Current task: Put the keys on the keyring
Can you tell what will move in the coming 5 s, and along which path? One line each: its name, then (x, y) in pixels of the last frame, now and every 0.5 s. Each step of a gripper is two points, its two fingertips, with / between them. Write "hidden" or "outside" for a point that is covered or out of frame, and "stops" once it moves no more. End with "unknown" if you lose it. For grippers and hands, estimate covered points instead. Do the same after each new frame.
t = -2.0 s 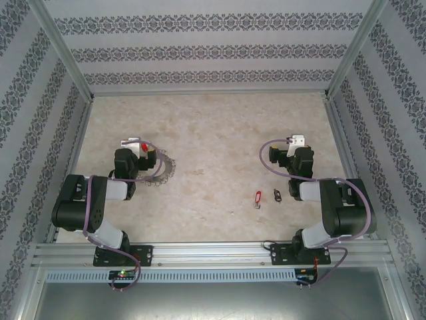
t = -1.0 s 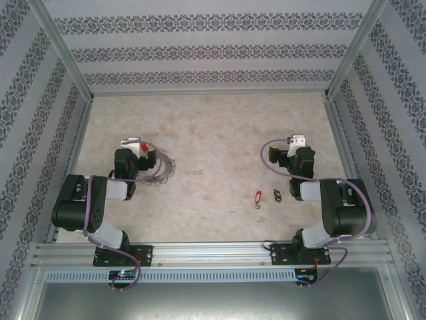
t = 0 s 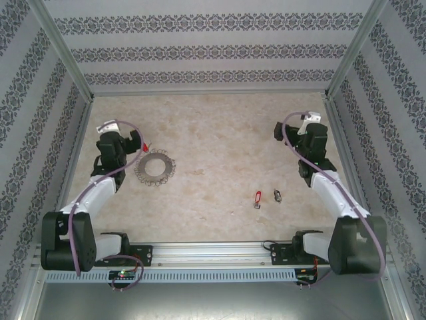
metal disc with keyrings: (155, 167) (155, 167) (155, 167) (164, 173) (174, 179) (175, 179) (177, 179) (179, 179) (182, 181) (186, 182) (189, 180)
robot's left gripper: (111, 139)/(134, 132) (142, 146)/(158, 138) (160, 161)/(174, 154) (168, 172)/(181, 167) (204, 186)/(213, 184) (155, 174)/(168, 167) (157, 186)/(169, 179) (161, 184)/(172, 177) (162, 184)/(173, 178) (166, 183)/(173, 179) (173, 174)/(174, 174)
robot's right gripper: (282, 124)/(304, 129) (256, 142)/(269, 148) (242, 149)/(254, 155) (230, 156)/(241, 160) (226, 162)/(236, 166) (198, 161)/(208, 163) (182, 162)/(190, 164) (187, 164)/(197, 166) (189, 166)/(197, 167) (188, 170)/(192, 172) (194, 167)/(200, 169)

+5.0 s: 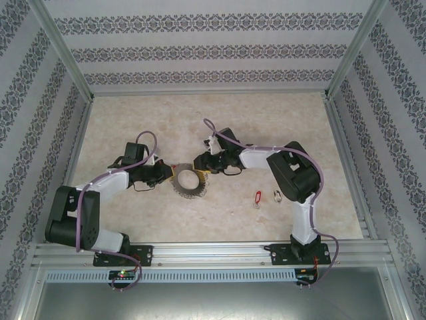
metal disc with keyrings: (189, 180) (192, 135) (216, 131) (217, 125) (216, 125) (197, 143) (195, 146) stops
robot's left gripper: (173, 174)/(174, 174) (175, 132)/(175, 132) (197, 125)/(198, 125) (197, 118)/(197, 118) (194, 118)/(194, 119) (178, 134)/(178, 133) (176, 145)/(176, 145) stops
robot's right gripper: (194, 167)/(200, 169) (243, 133)/(252, 136) (254, 145)/(265, 144) (239, 165)/(241, 162) (224, 165)/(227, 161) (238, 150)/(243, 146) (227, 175)/(229, 172) (216, 172)/(219, 167) (210, 169)/(213, 165) (210, 168)/(213, 164) (208, 167)/(212, 161)

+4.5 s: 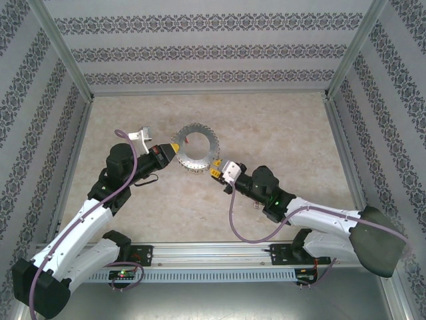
metal disc with keyrings: (196, 147) (196, 147) (196, 147) (196, 147) (196, 149) (207, 166) (216, 192) (210, 193) (208, 187) (208, 191) (209, 191)
robot's left gripper: (177, 147)/(177, 146) (177, 147)/(177, 146) (177, 146)/(177, 146) (177, 146)/(177, 146) (174, 148)/(175, 148) (166, 162)/(175, 156) (160, 163)/(170, 161) (185, 168)/(189, 175) (192, 170)/(196, 182) (199, 172)/(202, 187) (202, 169)/(204, 182)
robot's right gripper: (210, 168)/(213, 164) (208, 167)/(212, 161) (208, 166)/(212, 161) (211, 162)/(211, 162) (212, 163)/(212, 162) (219, 161)/(220, 161) (218, 179)/(218, 178) (211, 181)/(211, 181) stops

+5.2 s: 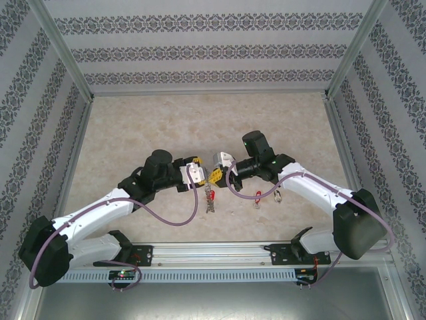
robot's left gripper: (203, 164)/(206, 177) (204, 168)/(206, 172) (199, 164)/(203, 172) (207, 174)/(209, 182) (208, 178)/(209, 185) (210, 183)/(210, 184) (210, 184)/(210, 184) stops

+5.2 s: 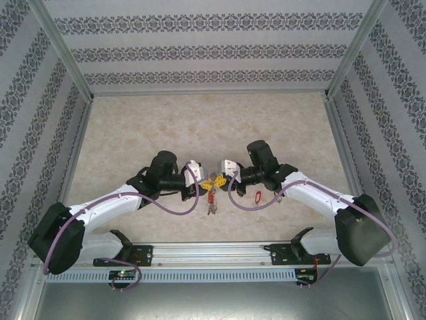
robot's right gripper: (215, 184)/(215, 184) (214, 183)/(214, 183) (214, 185)/(214, 184) (214, 184)/(214, 183) (224, 178)/(226, 170) (260, 180)/(266, 181) (256, 198)/(263, 199) (254, 201)/(258, 202) (250, 203)/(256, 204) (250, 205)/(257, 206) (252, 206)/(253, 206)

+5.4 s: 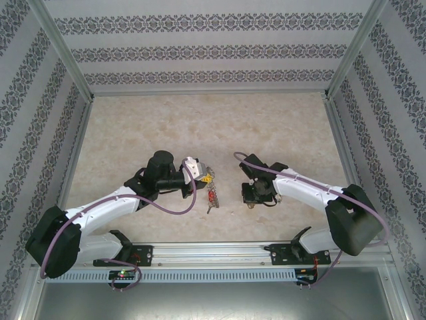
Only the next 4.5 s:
key with red tag: (250, 201) (247, 201) (246, 201) (245, 201) (244, 201) (243, 200) (242, 199) (244, 195) (246, 192) (247, 190)
robot's right gripper: (248, 200)/(251, 200) (239, 196)/(246, 196) (246, 200)/(254, 199) (246, 204)/(250, 203) (245, 202)/(249, 202) (247, 202)/(248, 202) (246, 200)/(247, 200) (245, 200)/(248, 200) (246, 196)/(246, 196) (242, 183)/(242, 183)

